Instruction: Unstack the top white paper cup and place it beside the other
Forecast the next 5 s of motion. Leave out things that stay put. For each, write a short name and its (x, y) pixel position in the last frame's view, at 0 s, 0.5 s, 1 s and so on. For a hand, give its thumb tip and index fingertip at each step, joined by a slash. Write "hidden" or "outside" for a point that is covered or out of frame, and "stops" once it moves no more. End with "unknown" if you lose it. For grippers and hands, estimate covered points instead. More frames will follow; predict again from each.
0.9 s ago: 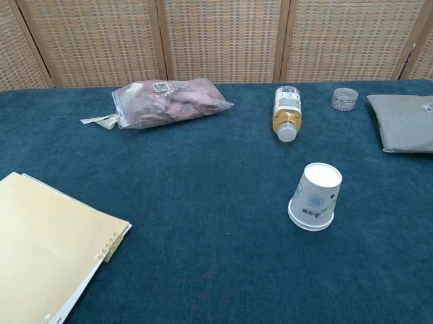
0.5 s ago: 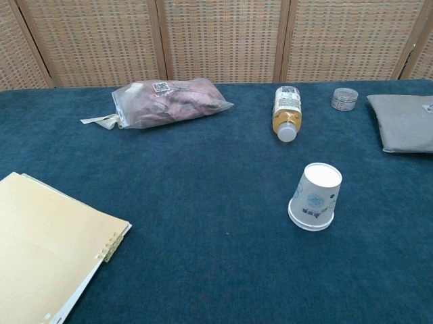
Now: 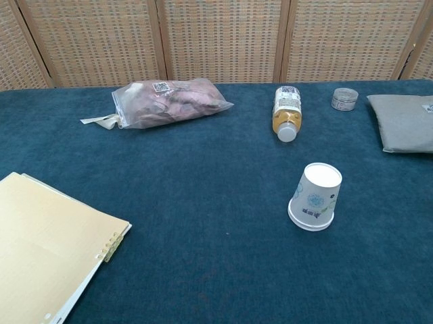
silver and black robot hand: outside outside (432, 125)/(400, 77) (367, 181)/(325, 129) (326, 202)/(286, 156) (317, 197)/(278, 153) (325, 193)/(287, 152) (332, 194)/(294, 153) (332, 195)/(299, 158) (330, 196)/(299, 162) (329, 196)/(299, 164)

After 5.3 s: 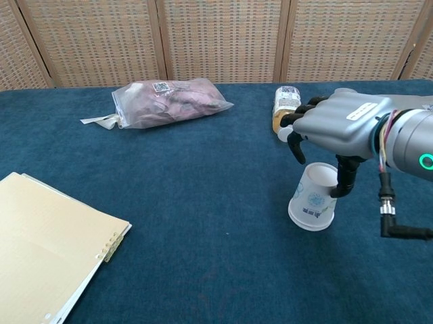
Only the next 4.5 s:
white paper cup with light blue print: (315, 196) (314, 196) (315, 173) (325, 142) (353, 131) (378, 156) (392, 189) (397, 194) stops
silver and black robot hand: (332, 194)/(303, 162) (334, 195)/(309, 165) (336, 172)/(311, 143) (346, 139)/(318, 109) (375, 128)/(346, 100) (399, 153)/(373, 125) (413, 187)/(388, 158) (424, 187)/(390, 153) (432, 157)/(385, 112) (432, 120)/(386, 69)

